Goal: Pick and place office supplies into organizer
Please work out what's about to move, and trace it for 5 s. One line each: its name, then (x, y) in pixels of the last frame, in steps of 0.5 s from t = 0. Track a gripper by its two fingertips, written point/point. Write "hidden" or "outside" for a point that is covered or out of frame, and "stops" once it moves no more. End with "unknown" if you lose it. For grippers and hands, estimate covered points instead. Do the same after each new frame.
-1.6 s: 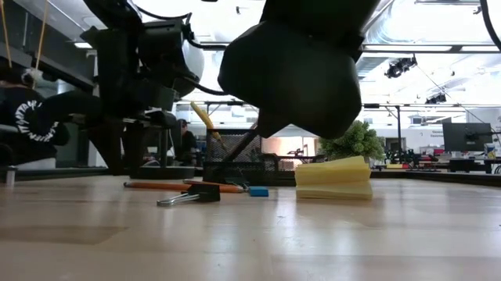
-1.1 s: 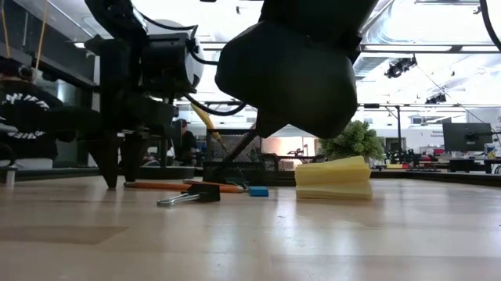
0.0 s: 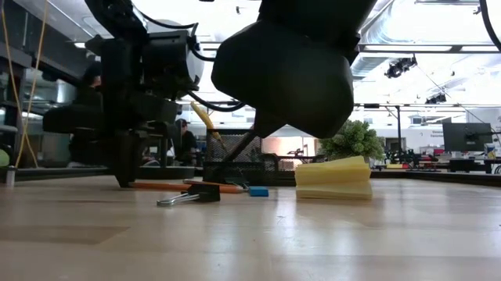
orange pencil: (183, 187) (182, 181) (181, 168) (186, 137) (202, 91) (216, 78) (224, 83) (220, 97) (215, 111) (217, 127) (221, 132)
robot's left gripper: (118, 173)/(117, 173) (116, 157)/(116, 157) (115, 144)/(115, 144) (127, 113)/(127, 113) (147, 71)/(147, 71) (168, 49)/(168, 49) (191, 51)/(191, 51) (188, 53)/(188, 53) (187, 67)/(187, 67) (194, 83)/(194, 83) (201, 87)/(198, 88)
robot's right gripper: (259, 132)/(263, 123) (261, 132)/(265, 123) (291, 124)/(295, 114) (301, 120)/(304, 111) (302, 119)/(306, 110) (300, 117)/(303, 108) (296, 115)/(300, 106) (294, 114)/(298, 105) stops

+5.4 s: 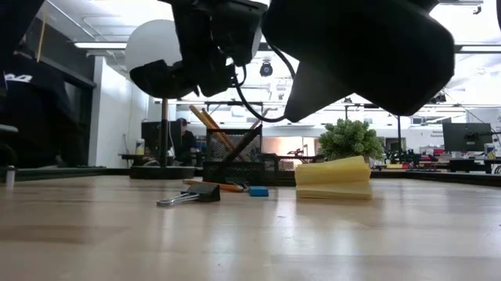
robot's left gripper: (206, 79)/(196, 82) (199, 63)/(188, 69) (175, 35)/(174, 42) (148, 59)/(147, 62) (141, 97)/(137, 99) (156, 106)/(151, 108) (159, 122)/(154, 124) (172, 132)/(172, 132) (171, 154)/(170, 154) (180, 156)/(171, 159) (177, 157)/(174, 158)
robot's right gripper: (290, 115)/(294, 106) (290, 115)/(295, 106) (291, 120)/(295, 112) (290, 123)/(295, 114) (283, 124)/(288, 116) (278, 125)/(284, 116) (278, 126)/(283, 118) (270, 129)/(276, 121) stops

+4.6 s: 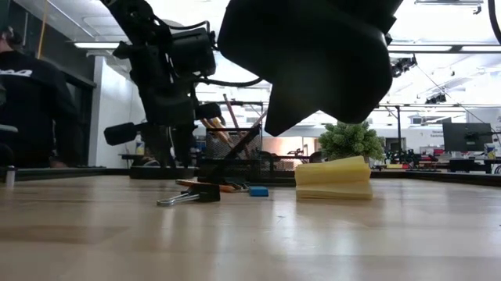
robot's left gripper: (180, 156)/(171, 159) (179, 155)/(177, 156) (180, 153)/(177, 155) (176, 148)/(170, 152) (164, 150)/(157, 152) (153, 153)/(148, 154) (173, 108)/(172, 108) (170, 127)/(168, 128) (152, 160)/(150, 161) (159, 154)/(158, 155) (159, 154)/(156, 155)

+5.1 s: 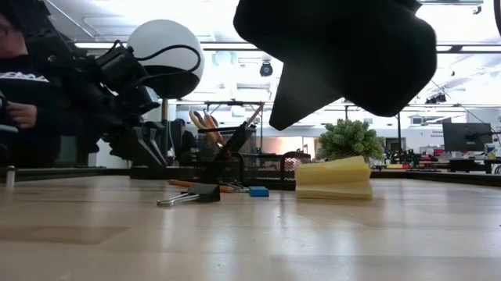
orange pencil: (202, 186) (202, 186) (202, 186) (199, 186) (197, 187) (204, 187) (210, 187) (210, 187) (210, 187) (212, 188) (221, 190)
robot's left gripper: (160, 155)/(156, 155) (162, 166)/(155, 168) (166, 163)/(159, 165) (171, 171)/(165, 173) (165, 178)/(158, 180) (159, 180)/(158, 180) (155, 181)/(155, 181) (161, 179)/(154, 180) (161, 179)/(153, 180) (162, 176)/(153, 176) (165, 175)/(155, 177)
robot's right gripper: (275, 122)/(280, 113) (275, 123)/(280, 114) (274, 123)/(279, 115) (271, 123)/(276, 115) (270, 124)/(276, 115) (271, 126)/(277, 117) (271, 126)/(277, 117) (272, 126)/(277, 117) (268, 124)/(274, 116) (265, 123)/(271, 114) (264, 123)/(270, 114)

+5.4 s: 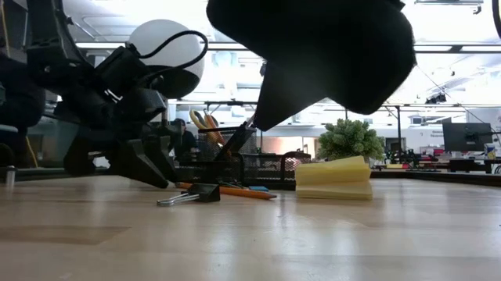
orange pencil: (225, 190) (225, 190) (225, 190) (225, 190) (225, 190) (225, 190) (225, 190) (225, 190) (231, 189) (233, 188) (223, 173)
robot's left gripper: (170, 171)/(159, 175) (180, 180)/(168, 184) (179, 184)/(168, 188) (158, 178)/(146, 181) (167, 171)/(156, 174) (173, 165)/(161, 168) (180, 173)/(168, 176) (176, 175)/(164, 178) (164, 180)/(161, 180) (159, 180)/(159, 180) (152, 162)/(152, 162)

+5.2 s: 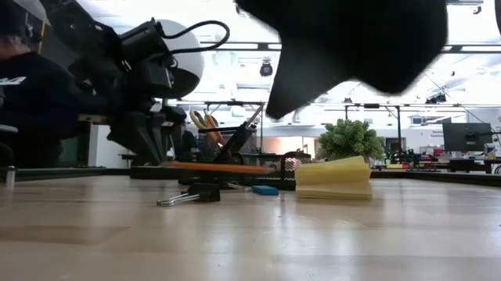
orange pencil: (219, 167) (221, 163) (222, 145) (217, 118) (209, 91) (211, 93) (212, 94) (215, 103) (220, 116) (222, 127) (222, 130)
robot's left gripper: (153, 150)/(153, 150) (156, 145)/(156, 145) (159, 138)/(159, 138) (168, 89)/(168, 89) (162, 63)/(162, 63) (156, 68)/(156, 68) (166, 67)/(166, 67) (173, 58)/(173, 58) (190, 78)/(190, 78) (204, 84)/(203, 85) (209, 85)/(202, 88)
robot's right gripper: (271, 115)/(276, 106) (285, 33)/(292, 30) (295, 40)/(302, 37) (314, 29)/(320, 27) (321, 24)/(328, 23) (315, 20)/(322, 19) (309, 25)/(316, 24) (309, 25)/(316, 24) (307, 24)/(315, 23) (305, 21)/(312, 20) (303, 21)/(311, 20)

